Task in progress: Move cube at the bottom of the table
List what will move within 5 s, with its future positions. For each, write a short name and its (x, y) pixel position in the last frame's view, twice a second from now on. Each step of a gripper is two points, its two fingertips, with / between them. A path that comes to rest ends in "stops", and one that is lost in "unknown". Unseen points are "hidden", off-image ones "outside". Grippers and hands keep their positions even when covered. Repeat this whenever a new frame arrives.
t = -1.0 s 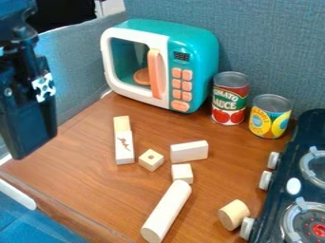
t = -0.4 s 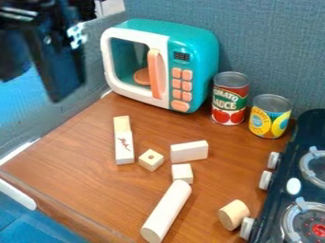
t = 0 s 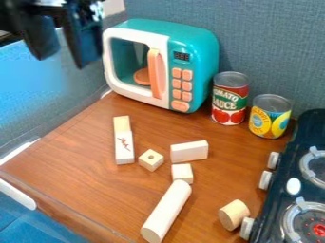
wooden cube with a hole: (151, 160) (151, 160) (151, 160) (151, 160) (151, 160) (151, 160) (151, 160) (151, 161) (142, 159) (100, 168) (57, 176)
black robot gripper: (49, 56)/(88, 63) (92, 68)/(129, 78) (122, 103)/(156, 115) (132, 134)/(165, 144) (139, 148)/(170, 160) (139, 152)/(169, 163) (142, 156)/(171, 163) (141, 158)/(164, 166) (132, 154)/(154, 165) (87, 165)/(115, 172) (42, 177)/(75, 179)

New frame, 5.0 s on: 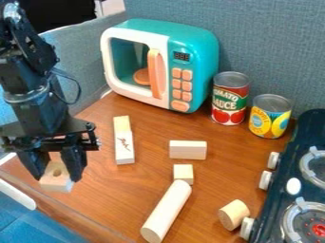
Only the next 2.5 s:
wooden cube with a hole: (57, 176) (57, 132) (64, 128) (78, 155) (88, 164) (90, 167)
black robot gripper: (42, 177)/(75, 179) (40, 136)/(73, 134) (49, 132)/(80, 130) (65, 158)/(93, 157) (75, 166)/(102, 165) (77, 169)/(104, 168)

